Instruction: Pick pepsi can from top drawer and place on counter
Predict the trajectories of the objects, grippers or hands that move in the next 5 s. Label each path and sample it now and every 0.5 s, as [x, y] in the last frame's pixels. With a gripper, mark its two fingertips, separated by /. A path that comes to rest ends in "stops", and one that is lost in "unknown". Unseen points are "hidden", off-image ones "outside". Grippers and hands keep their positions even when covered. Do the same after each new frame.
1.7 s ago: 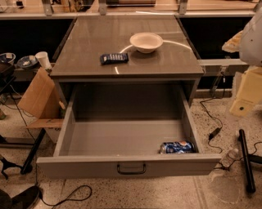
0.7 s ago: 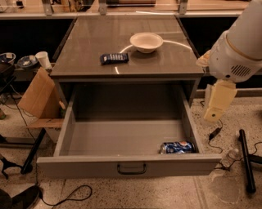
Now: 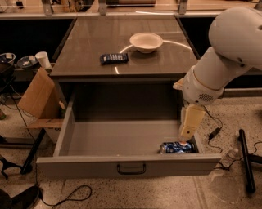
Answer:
robot gripper: [184, 141]/[181, 131] [182, 140]/[179, 131] [176, 137]/[173, 128] [167, 133]/[165, 124] [162, 132]/[161, 124] [161, 135]/[159, 126] [162, 141]/[160, 131] [163, 147]/[161, 136] [165, 151]/[163, 139] [168, 154]/[165, 142] [172, 155]/[168, 142]

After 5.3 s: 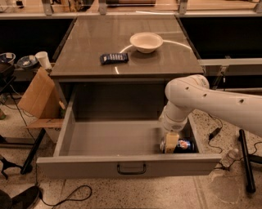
blue pepsi can: [177, 146] [177, 146] [176, 147] [176, 143] [176, 141] [177, 137] [180, 125] [172, 97] [165, 71] [161, 60] [158, 49]
robot gripper: [168, 155]/[166, 142] [169, 155]/[167, 142] [169, 156]/[167, 142] [166, 151]/[167, 138] [166, 148]/[170, 137] [166, 144]/[170, 131] [168, 130]/[172, 115] [159, 103]/[163, 88] [151, 76]/[156, 61] [149, 63]/[153, 49] [146, 49]/[150, 36]

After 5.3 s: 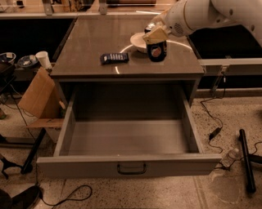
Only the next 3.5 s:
blue pepsi can: [156, 42] [148, 42] [142, 41] [141, 44] [140, 48] [139, 51] stops
robot gripper: [145, 40]/[149, 28] [138, 38]/[141, 27] [133, 36]/[137, 26] [132, 40]/[135, 30] [130, 44]/[134, 34] [129, 47]/[132, 37] [130, 48]/[133, 38] [124, 56]/[132, 38]

